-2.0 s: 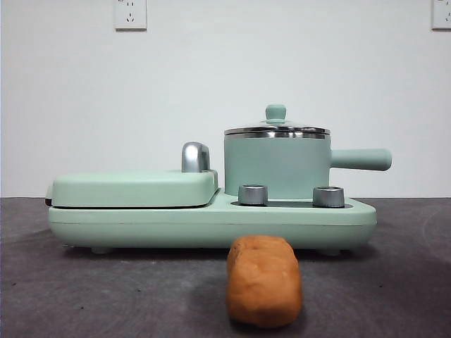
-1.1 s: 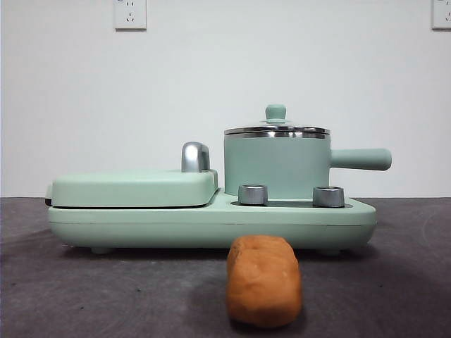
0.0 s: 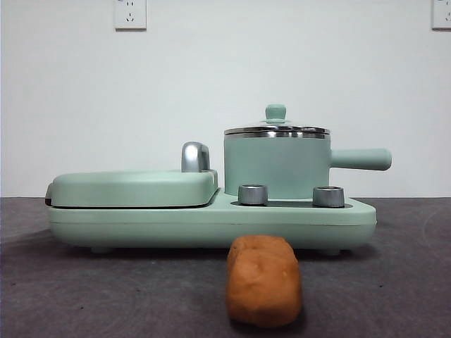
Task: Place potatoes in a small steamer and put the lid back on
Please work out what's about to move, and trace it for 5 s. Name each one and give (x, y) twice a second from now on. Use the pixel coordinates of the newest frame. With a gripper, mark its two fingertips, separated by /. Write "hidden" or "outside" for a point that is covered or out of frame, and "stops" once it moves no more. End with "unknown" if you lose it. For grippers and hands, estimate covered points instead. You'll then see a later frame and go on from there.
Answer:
glass lid with green knob: (276, 125) (276, 125) (276, 125) (276, 125) (276, 125) (276, 125) (276, 125) (276, 124) (264, 92) (222, 40) (181, 30)
left gripper: outside (93, 13)/(107, 0) (134, 13)/(153, 0) (203, 31)/(236, 10) (244, 79)/(285, 53) (259, 111)/(298, 98) (261, 118)/(296, 113) (265, 118)/(290, 117) (253, 80)/(276, 78) (211, 25)/(235, 22) (170, 14)/(196, 11)
right gripper: outside outside outside outside outside outside outside outside outside (391, 85)/(426, 134) (239, 161)/(337, 201)

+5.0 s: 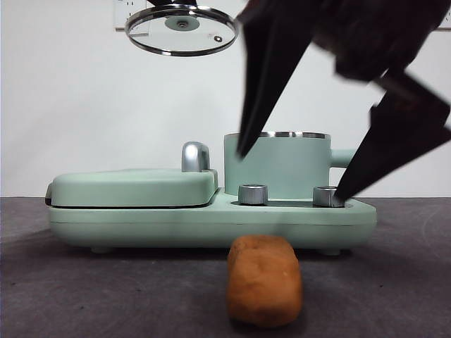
glass lid with green knob: (182, 30) (175, 32) (172, 32) (165, 34) (162, 35) (161, 35) (161, 35) (164, 36) (213, 59) (258, 97) (278, 117)
orange-brown potato: (264, 282) (264, 282) (268, 279) (262, 204) (280, 87) (278, 123) hidden hidden hidden hidden hidden
left gripper: (171, 14)/(196, 11) (164, 15)/(190, 12) (162, 16)/(188, 13) (155, 18)/(180, 15) (151, 19)/(178, 15) (151, 19)/(177, 15) (151, 19)/(177, 15) (154, 18)/(179, 15) (204, 42)/(228, 40) (247, 84)/(271, 82) (267, 107)/(289, 105)
right gripper: (240, 156)/(338, 198) (203, 256)/(311, 274) (226, 294)/(307, 284) (231, 220)/(300, 199) (259, 94)/(307, 88) (263, 130)/(297, 123) (260, 138)/(296, 136) (277, 66)/(319, 78) (334, 7)/(381, 36) outside outside

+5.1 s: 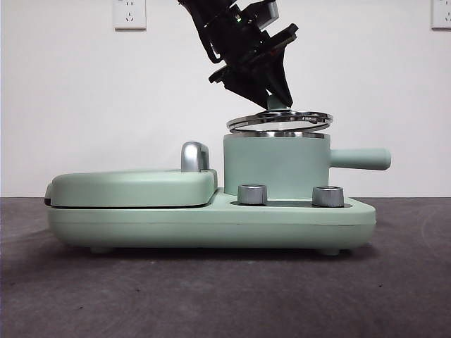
left gripper: (268, 110)/(290, 107) (268, 117)/(290, 115) (268, 117)/(290, 116) (268, 117)/(290, 116) (267, 116)/(289, 115) (265, 114)/(287, 113) (265, 115)/(287, 113) (267, 118)/(292, 117) (264, 121)/(304, 119) outside outside

